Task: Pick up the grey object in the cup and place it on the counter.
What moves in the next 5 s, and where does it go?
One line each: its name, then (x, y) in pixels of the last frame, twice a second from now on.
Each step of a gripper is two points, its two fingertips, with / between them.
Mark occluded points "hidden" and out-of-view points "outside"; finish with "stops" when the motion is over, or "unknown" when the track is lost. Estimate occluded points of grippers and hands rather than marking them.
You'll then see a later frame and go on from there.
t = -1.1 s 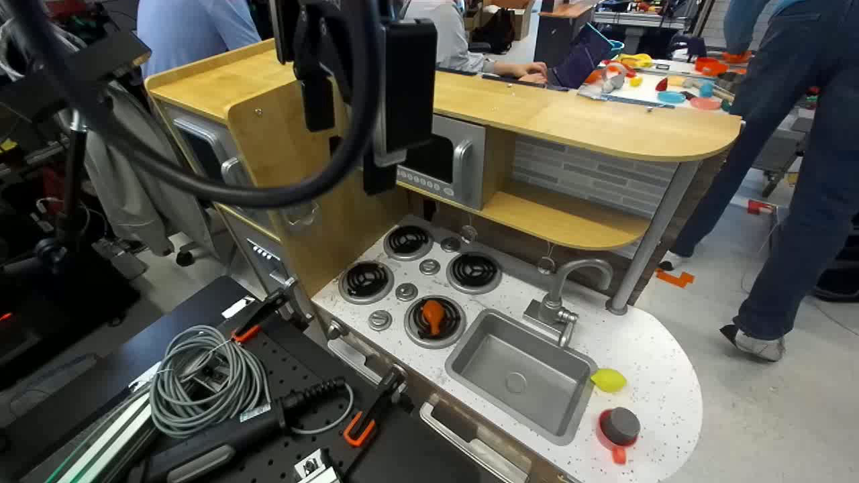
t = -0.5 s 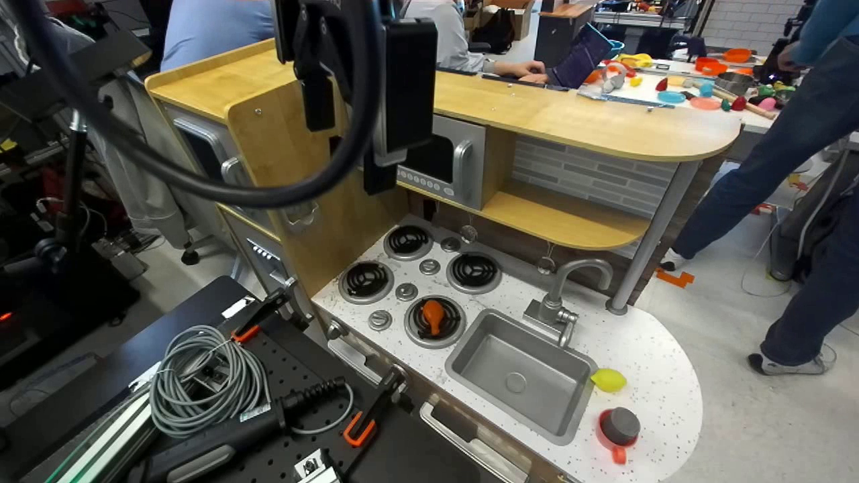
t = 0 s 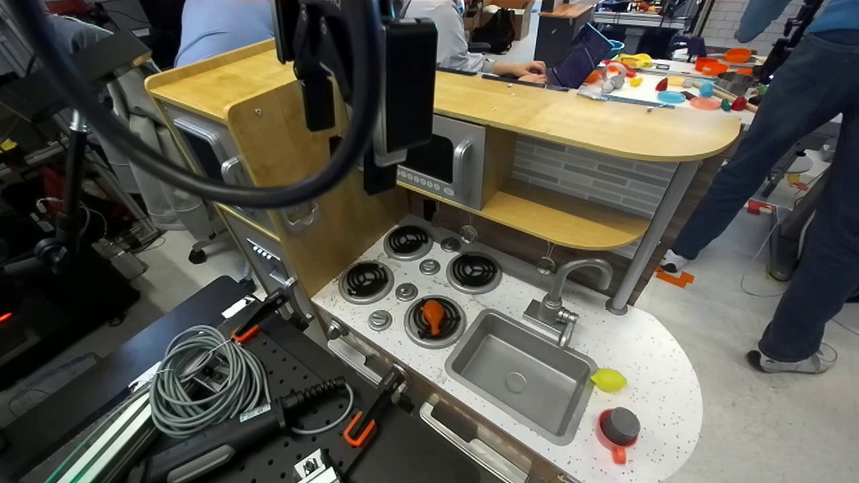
gripper: (382, 190)/(326, 133) (381, 190)/(326, 133) (464, 237)/(407, 185) (537, 369)/(484, 309) outside/(549, 436) outside outside/(639, 453) (660, 466)/(613, 410) (647, 442)/(599, 393) (627, 443)/(580, 399) (635, 436)/(595, 404)

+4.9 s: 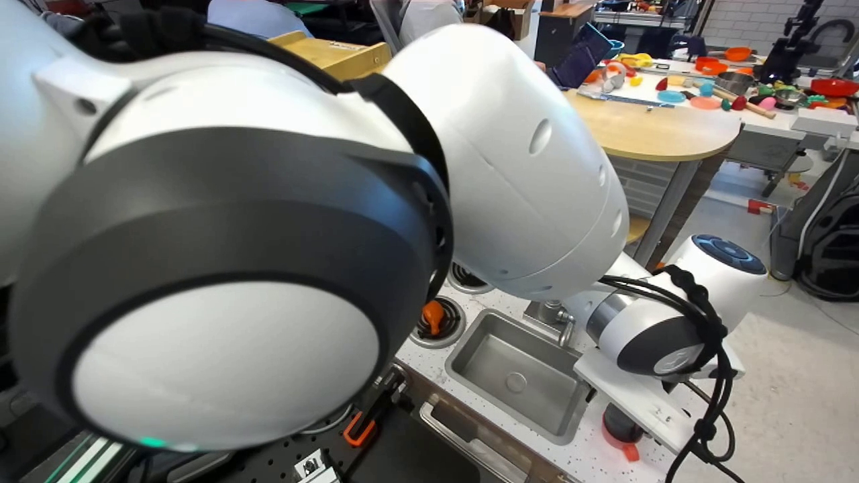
grey cylinder: (624, 421) (617, 412) (618, 407) (649, 420) (664, 433) (661, 440) (652, 430) (643, 428) stops
red cup with handle: (620, 432) (614, 425) (612, 421) stops
gripper: (635, 437)/(592, 402) (630, 423)/(606, 405) (627, 418)/(604, 401) (668, 426)/(641, 406) (681, 455)/(655, 430) (675, 451)/(653, 427) (659, 443)/(640, 420) (657, 446)/(626, 406) (686, 439)/(639, 387) (703, 415)/(645, 366) (710, 378)/(637, 342)

